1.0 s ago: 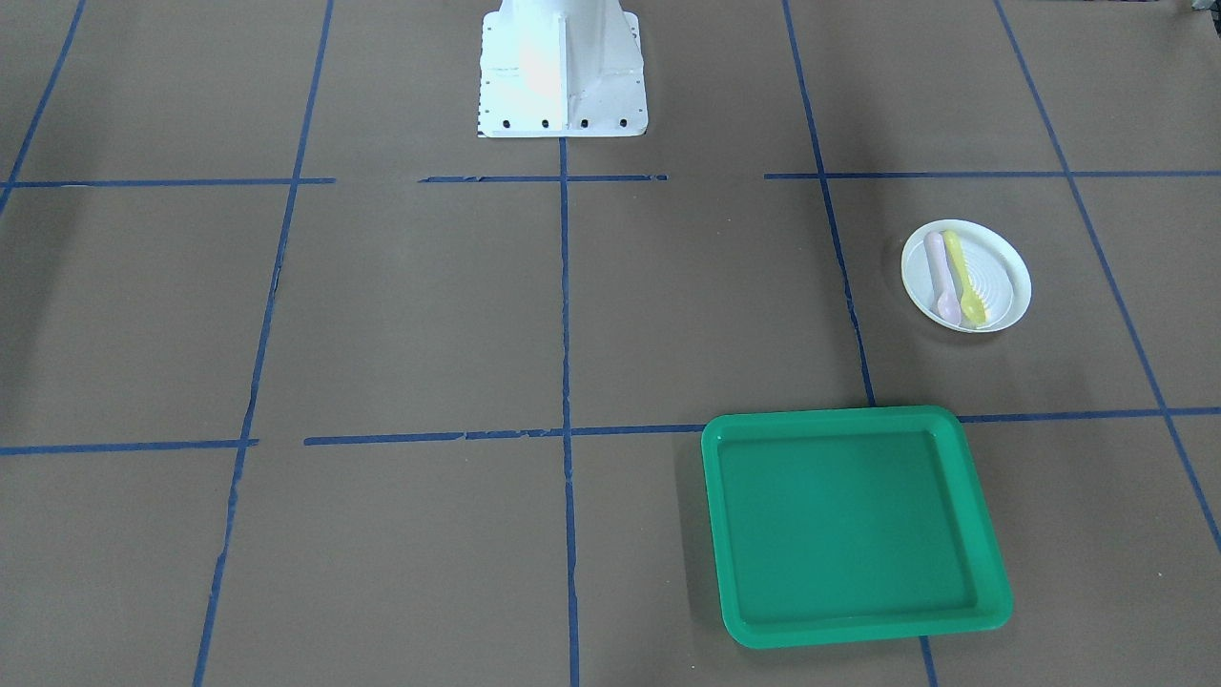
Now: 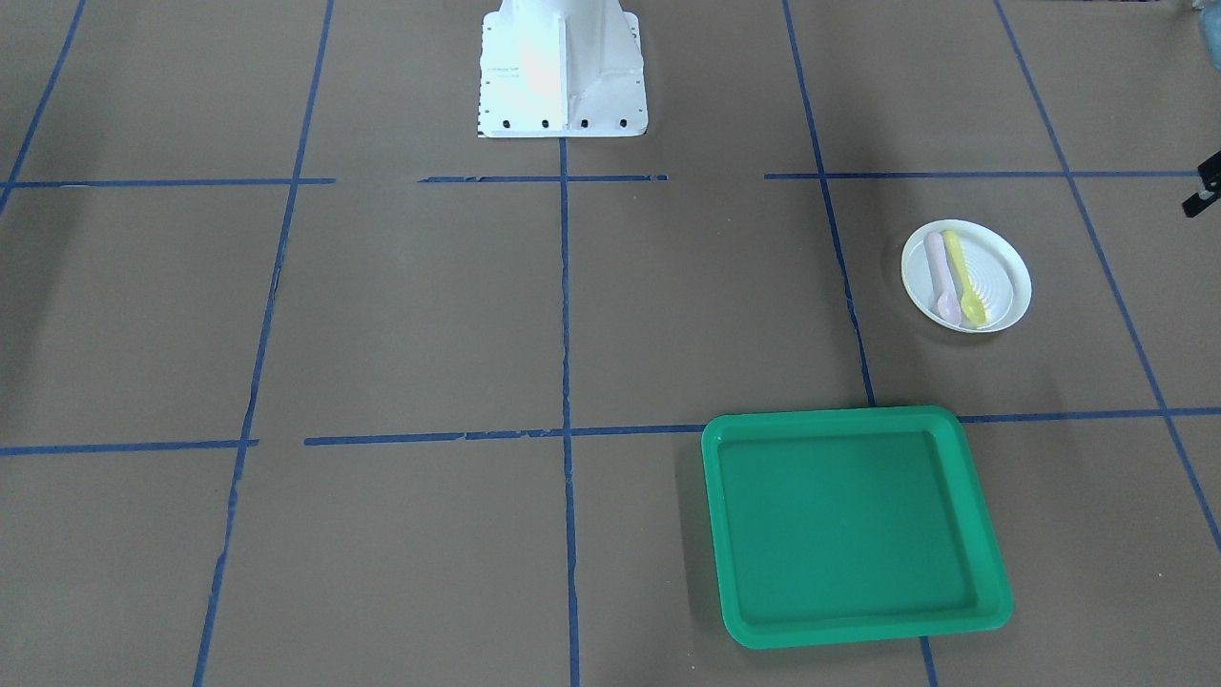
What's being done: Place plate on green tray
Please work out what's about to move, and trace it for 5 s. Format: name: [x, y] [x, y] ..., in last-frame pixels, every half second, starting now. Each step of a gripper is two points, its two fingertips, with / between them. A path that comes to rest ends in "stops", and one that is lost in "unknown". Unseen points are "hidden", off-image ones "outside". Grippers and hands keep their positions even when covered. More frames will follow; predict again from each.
white round plate: [965, 275] [965, 275] [965, 275] [964, 275] [948, 282] [925, 292] [890, 388] [852, 501] [832, 506] stops
yellow plastic spoon: [965, 279] [965, 279] [965, 279] [964, 279] [949, 288] [928, 300] [894, 398] [855, 510] [834, 515] stops
pink plastic spoon: [942, 279] [942, 279] [942, 279] [941, 279] [925, 288] [902, 300] [866, 399] [827, 512] [807, 517] stops
robot's left gripper: outside/[1186, 215] [1140, 275]/[1083, 258] [1079, 293]/[1024, 280] [1041, 297]/[1003, 288] [1011, 289]/[1009, 288] [989, 289]/[988, 289] [954, 406]/[952, 406] [920, 503]/[918, 503] [938, 504]/[899, 502] [1055, 429]/[988, 432] outside/[1160, 279]

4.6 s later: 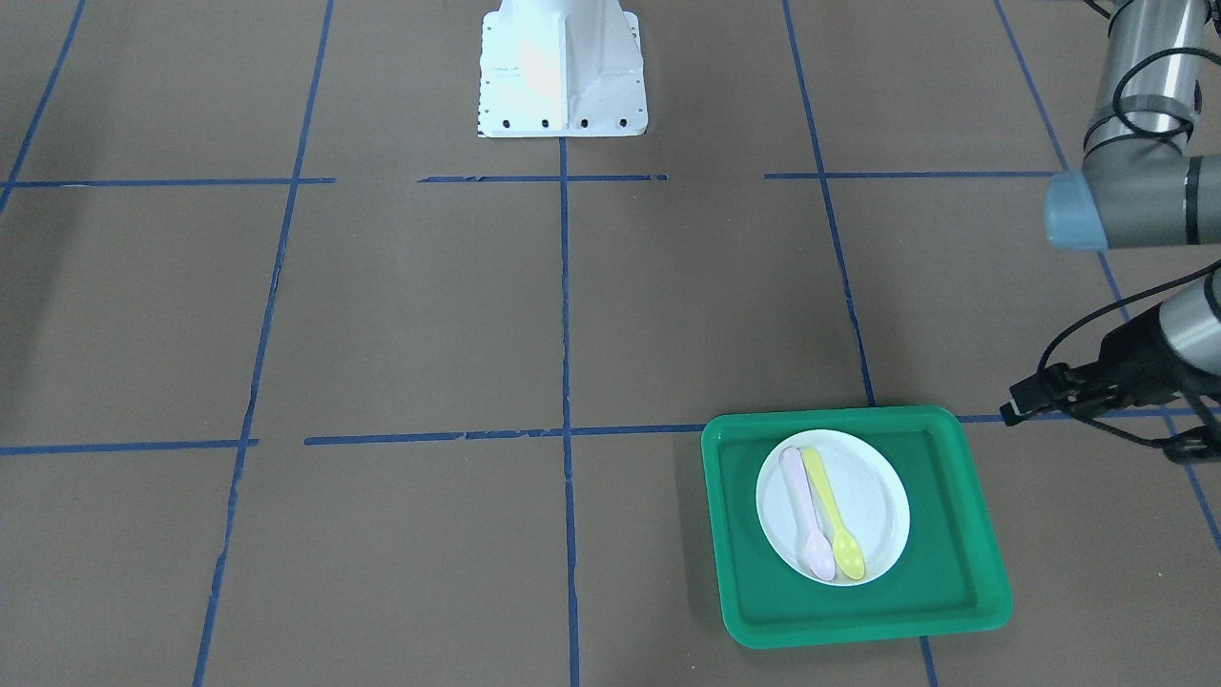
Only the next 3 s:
robot's left gripper: [1072, 417]/[1003, 420] outside/[1180, 263] outside outside outside outside outside

